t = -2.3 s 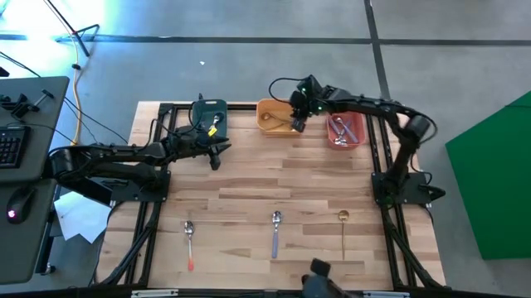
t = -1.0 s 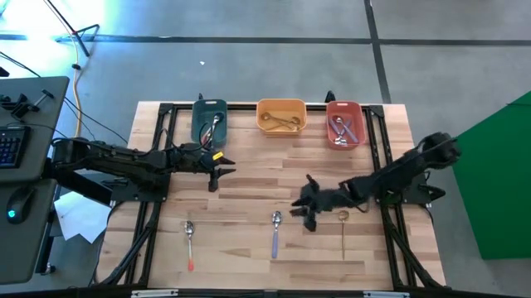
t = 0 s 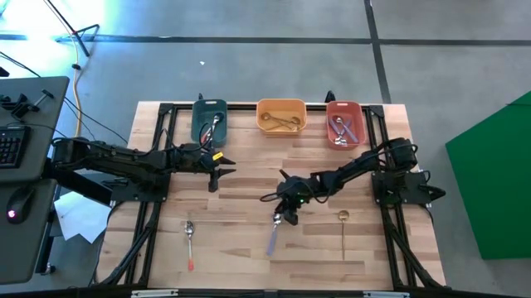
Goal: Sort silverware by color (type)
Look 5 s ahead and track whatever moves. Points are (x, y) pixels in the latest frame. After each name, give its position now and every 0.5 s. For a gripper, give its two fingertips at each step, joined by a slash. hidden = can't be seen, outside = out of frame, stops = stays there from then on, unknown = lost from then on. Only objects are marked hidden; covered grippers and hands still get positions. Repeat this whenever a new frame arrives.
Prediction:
blue-handled spoon: (274, 233) (273, 229) (283, 207) (297, 186) (300, 176) (297, 169) (302, 161) (317, 147) (332, 133) (338, 128) (338, 129)
robot's right gripper: (277, 213)/(277, 212) (278, 207)/(278, 207) (294, 188)/(294, 188) (311, 171)/(311, 171) (315, 181)/(315, 181) (301, 177)/(302, 173) (298, 173)/(299, 166) (300, 172)/(300, 171) (330, 135)/(330, 135) (343, 122)/(344, 122) (340, 126)/(342, 125)

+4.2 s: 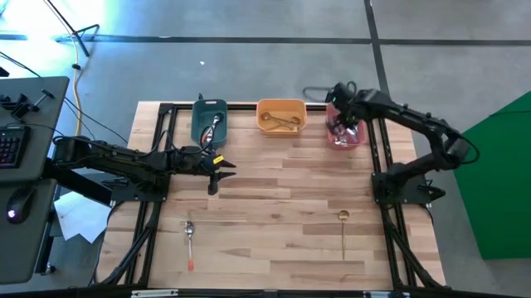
robot's left gripper: (236, 168)/(236, 173) (236, 168)/(236, 173) (236, 169)/(236, 175) (233, 190)/(233, 191) (200, 211)/(201, 212) (188, 214)/(191, 222) (186, 217)/(188, 226) (186, 233)/(186, 233) (205, 194)/(205, 194) (207, 127)/(207, 127) (205, 108)/(205, 108)
robot's right gripper: (345, 121)/(345, 121) (341, 126)/(342, 126) (343, 128)/(348, 124) (318, 118)/(319, 118) (288, 138)/(288, 138) stops

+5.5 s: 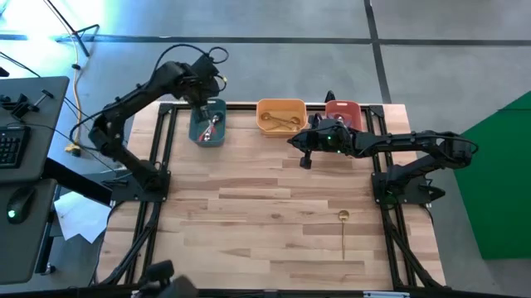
gold spoon: (344, 233) (344, 233) (344, 233) (344, 233) (344, 233) (344, 233) (344, 233) hidden hidden hidden (283, 126)
robot's left gripper: (201, 101)/(201, 101) (202, 110)/(202, 110) (205, 109)/(205, 110) (203, 103)/(204, 104) (231, 96)/(231, 97) (239, 135)/(239, 135) (241, 151)/(241, 151) stops
robot's right gripper: (288, 141)/(288, 141) (288, 141)/(288, 141) (288, 141)/(288, 141) (290, 140)/(290, 140) (312, 157)/(312, 157) (337, 205)/(341, 201) (346, 225)/(353, 223) (342, 223)/(343, 222) (311, 171)/(311, 171) (275, 111)/(275, 111) (276, 116)/(276, 116)

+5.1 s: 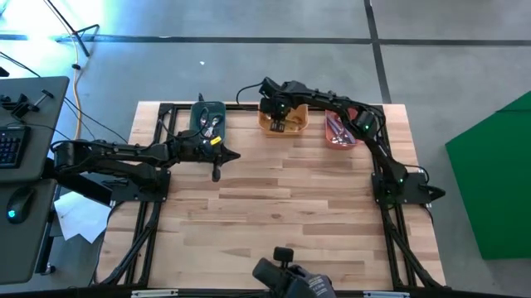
robot's left gripper: (241, 156)/(241, 156) (241, 155)/(241, 155) (239, 156)/(239, 156) (236, 155)/(236, 155) (234, 160)/(234, 160) (231, 163)/(231, 163) (224, 163)/(224, 163) (215, 157)/(215, 157) (206, 144)/(206, 145) (208, 148)/(208, 148) (208, 148)/(208, 149)
robot's right gripper: (276, 117)/(276, 117) (274, 116)/(275, 111) (261, 114)/(261, 114) (277, 137)/(277, 137) (305, 146)/(305, 146) (323, 156)/(323, 156) (336, 147)/(336, 147) (341, 139)/(341, 139) stops

